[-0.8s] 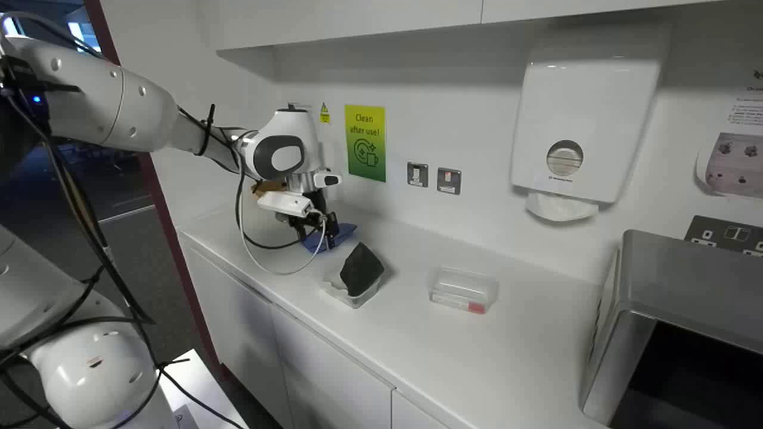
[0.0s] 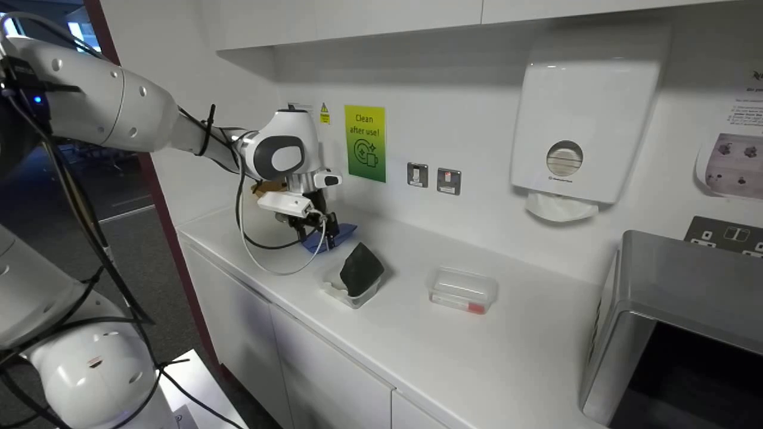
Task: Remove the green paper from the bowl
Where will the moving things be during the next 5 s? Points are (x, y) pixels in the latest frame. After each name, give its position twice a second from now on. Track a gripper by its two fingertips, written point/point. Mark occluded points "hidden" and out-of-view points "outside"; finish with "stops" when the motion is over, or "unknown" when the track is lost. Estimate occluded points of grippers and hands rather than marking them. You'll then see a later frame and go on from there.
gripper: (331, 249)/(306, 242) (333, 250)/(311, 245) (374, 246)/(341, 246) (359, 236)/(326, 238) (356, 236)/(324, 238) (360, 241)/(328, 240) (367, 246)/(334, 238) (391, 250)/(358, 244) (389, 242)/(359, 239) (377, 245)/(349, 242) (373, 250)/(347, 246)

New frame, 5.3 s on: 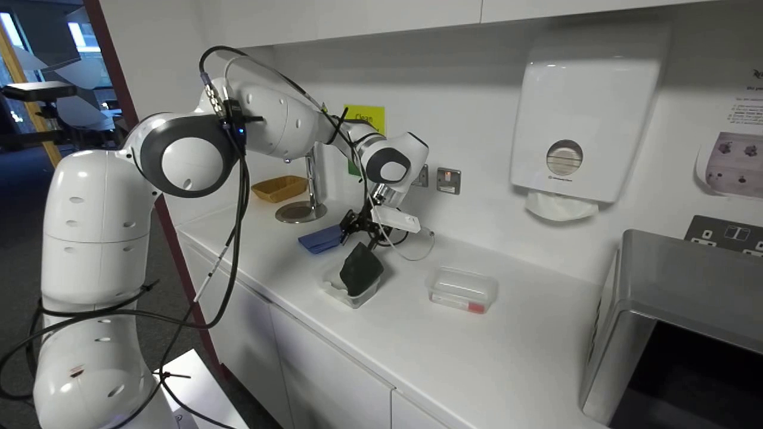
dark green paper: (361, 269) (361, 269) (356, 268) (351, 267) (347, 258) (350, 236) (361, 224) (388, 234) (411, 238) (412, 255) (410, 257)
gripper: (369, 251)/(343, 246) (366, 253)/(340, 247) (358, 255)/(343, 251) (352, 254)/(351, 253) (351, 243)/(350, 243) (350, 217)/(349, 217) (368, 208)/(367, 208) (393, 212)/(393, 212) (414, 213)/(413, 214) (415, 216)/(403, 219) (380, 204)/(354, 201)

